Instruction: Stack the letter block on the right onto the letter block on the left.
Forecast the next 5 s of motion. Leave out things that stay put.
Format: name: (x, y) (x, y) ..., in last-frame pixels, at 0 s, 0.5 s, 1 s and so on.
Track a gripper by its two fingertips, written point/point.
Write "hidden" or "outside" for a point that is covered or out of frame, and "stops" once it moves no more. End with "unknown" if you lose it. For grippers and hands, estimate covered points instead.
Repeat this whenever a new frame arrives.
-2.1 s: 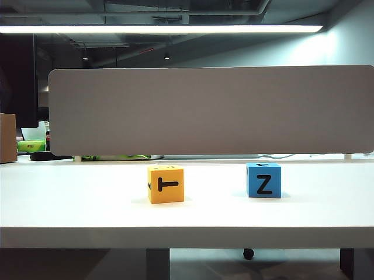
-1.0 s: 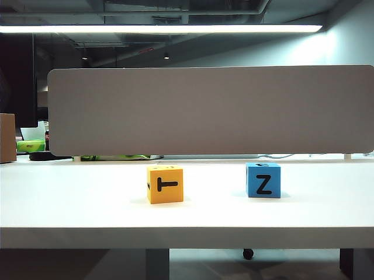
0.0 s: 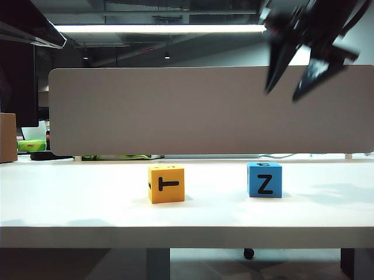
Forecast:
blue letter block: (264, 180) (264, 180) (264, 180) (262, 177) (232, 152) (169, 132) (170, 140) (171, 145) (163, 150) stops
right gripper: (266, 93)/(294, 101) (249, 142)/(288, 150) (242, 163)/(284, 168) (244, 169)/(276, 170) (215, 144)/(246, 146) (154, 122)/(185, 125) (154, 130)/(186, 133) (153, 135)/(187, 138) (142, 140)/(186, 147) (132, 116)/(169, 125) (121, 33)/(124, 43)
left gripper: (66, 40)/(62, 48) (62, 45)/(58, 52) (56, 52)/(52, 59) (51, 56)/(47, 63) (47, 46)/(43, 53) (40, 26)/(36, 32) (35, 13)/(31, 19) (31, 4)/(29, 12) (31, 4)/(28, 12) (31, 4)/(28, 12) outside

